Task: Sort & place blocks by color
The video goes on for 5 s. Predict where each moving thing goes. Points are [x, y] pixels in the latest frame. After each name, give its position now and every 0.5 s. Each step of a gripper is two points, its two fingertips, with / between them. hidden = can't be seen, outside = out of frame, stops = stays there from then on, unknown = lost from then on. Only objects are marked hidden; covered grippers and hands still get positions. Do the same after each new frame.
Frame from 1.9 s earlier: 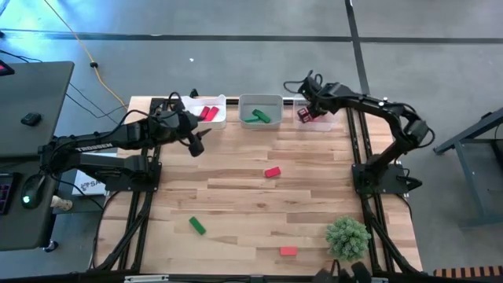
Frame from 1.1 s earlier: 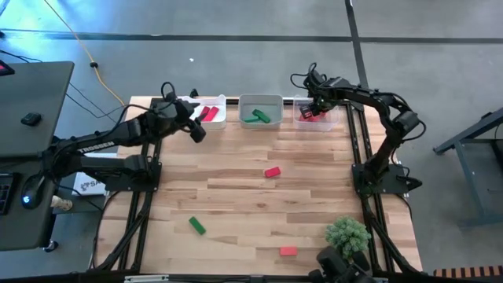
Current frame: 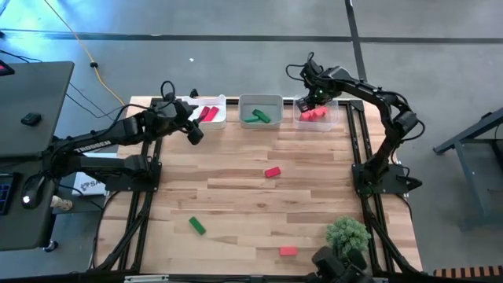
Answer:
red block: [272, 172] [272, 172] [272, 172] [272, 172] [272, 172] [272, 172] [271, 172] [269, 172] [261, 169] [244, 156] [234, 145]
robot's left gripper: [199, 107]/[205, 115] [201, 116]/[206, 125] [204, 122]/[208, 132] [206, 126]/[209, 136] [207, 131]/[210, 141] [207, 131]/[210, 141] [207, 131]/[210, 141] [208, 131]/[210, 141] [207, 133]/[211, 139] [208, 139]/[213, 142] [211, 138]/[215, 140]
robot's right gripper: [310, 107]/[318, 103] [292, 120]/[299, 114] [284, 141]/[288, 133] [282, 157]/[282, 147] [277, 170]/[276, 159] [276, 175]/[274, 165] [276, 176]/[274, 166] [276, 175]/[275, 169] [266, 174]/[266, 169] [245, 160]/[245, 154] [239, 150]/[239, 144]

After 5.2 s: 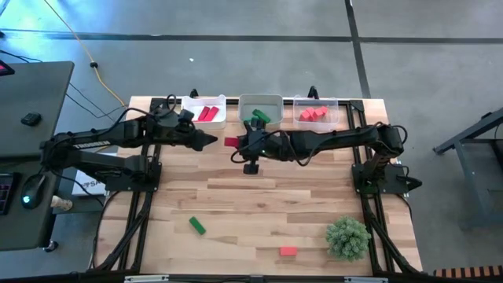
red block: [232, 142] [233, 140] [234, 140] [235, 139] [235, 139] [235, 138] [231, 132] [217, 115] [207, 110] [201, 113] [200, 115]
robot's left gripper: [213, 137]/[217, 139] [223, 136]/[228, 138] [233, 142]/[237, 144] [237, 141]/[241, 143] [238, 141]/[240, 142] [238, 140]/[239, 141] [232, 133]/[233, 134] [215, 114]/[217, 115] [204, 104]/[205, 105] [204, 111]/[205, 111] [204, 112]/[206, 113]
robot's right gripper: [236, 146]/[237, 140] [238, 144]/[239, 137] [239, 143]/[240, 137] [241, 144]/[242, 138] [241, 144]/[243, 138] [241, 145]/[243, 137] [241, 139]/[245, 129] [246, 122]/[251, 113] [251, 111]/[256, 102] [255, 104]/[260, 96] [258, 100]/[262, 92]

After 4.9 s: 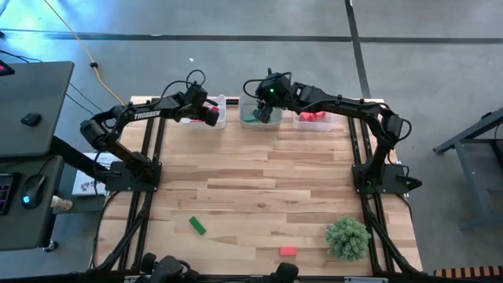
robot's left gripper: [204, 112]/[206, 113] [203, 112]/[206, 114] [205, 111]/[211, 114] [205, 102]/[212, 106] [213, 105]/[219, 110] [221, 123]/[225, 129] [226, 134]/[229, 141] [225, 145]/[228, 152] [223, 154]/[225, 162] stops
robot's right gripper: [257, 101]/[262, 92] [255, 103]/[260, 95] [253, 109]/[257, 101] [254, 130]/[259, 122] [259, 161]/[263, 153] [270, 183]/[275, 175] [281, 215]/[284, 202] [281, 239]/[280, 226] [281, 251]/[281, 237] [287, 258]/[287, 245] [289, 258]/[291, 245]

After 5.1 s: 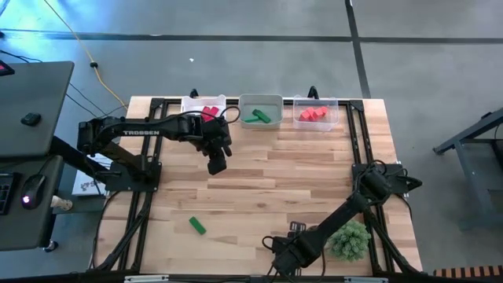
robot's left gripper: [223, 154]/[225, 162] [223, 154]/[225, 162] [223, 154]/[224, 162] [222, 152]/[224, 160] [222, 152]/[224, 160] [224, 146]/[226, 154] [228, 137]/[231, 145] [228, 130]/[231, 137] [226, 126]/[230, 133] stops
robot's right gripper: [289, 257]/[291, 245] [289, 250]/[289, 244] [282, 219]/[283, 214] [286, 194]/[285, 189] [291, 161]/[291, 157] [313, 139]/[314, 134] [323, 122]/[326, 118] [315, 104]/[319, 101] [310, 110]/[314, 108] [313, 114]/[317, 112] [312, 114]/[318, 110]

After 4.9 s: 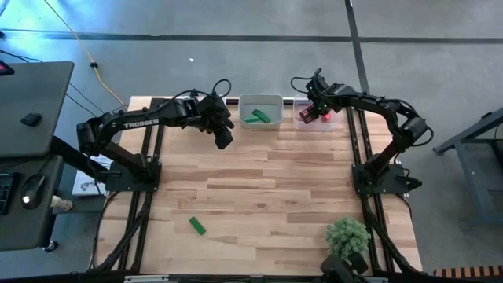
green block: [197, 226] [197, 226] [197, 226] [197, 226] [197, 226] [197, 226] hidden hidden hidden [212, 205] [219, 188]
robot's left gripper: [225, 126]/[230, 133] [224, 127]/[228, 134] [211, 144]/[215, 151] [215, 164]/[213, 173] [211, 187]/[207, 196] [200, 204]/[194, 212] [198, 217]/[191, 225] [197, 218]/[191, 225] [196, 219]/[193, 223] [200, 211]/[199, 214] [215, 187]/[214, 191]
robot's right gripper: [312, 114]/[317, 111] [311, 114]/[318, 110] [310, 106]/[318, 102] [310, 105]/[318, 102] [305, 115]/[313, 111] [298, 124]/[305, 119] [295, 127]/[302, 123] [293, 131]/[300, 126] [292, 133]/[299, 129] [291, 135]/[298, 130] [286, 132]/[293, 128]

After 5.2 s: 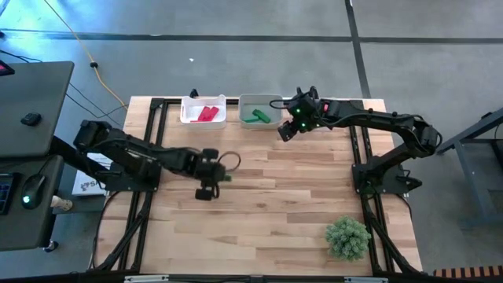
green block: [223, 177] [231, 159] [241, 141] [244, 126] [244, 125] [244, 131] [245, 133] [246, 132] [247, 129] [251, 118] [259, 104]
robot's left gripper: [218, 176]/[217, 180] [227, 159]/[227, 163] [237, 140]/[238, 144] [242, 122]/[242, 127] [239, 120]/[239, 124] [239, 127]/[240, 131] [240, 130]/[241, 134] [240, 130]/[241, 134] [240, 129]/[240, 133] [238, 120]/[240, 128] [239, 111]/[241, 119]
robot's right gripper: [282, 129]/[289, 125] [272, 115]/[279, 111] [263, 102]/[269, 100] [258, 82]/[262, 78] [255, 101]/[260, 99] [252, 116]/[257, 115] [247, 130]/[253, 128] [246, 133]/[251, 132] [247, 130]/[248, 129] [251, 120]/[252, 120] [262, 101]/[263, 101]

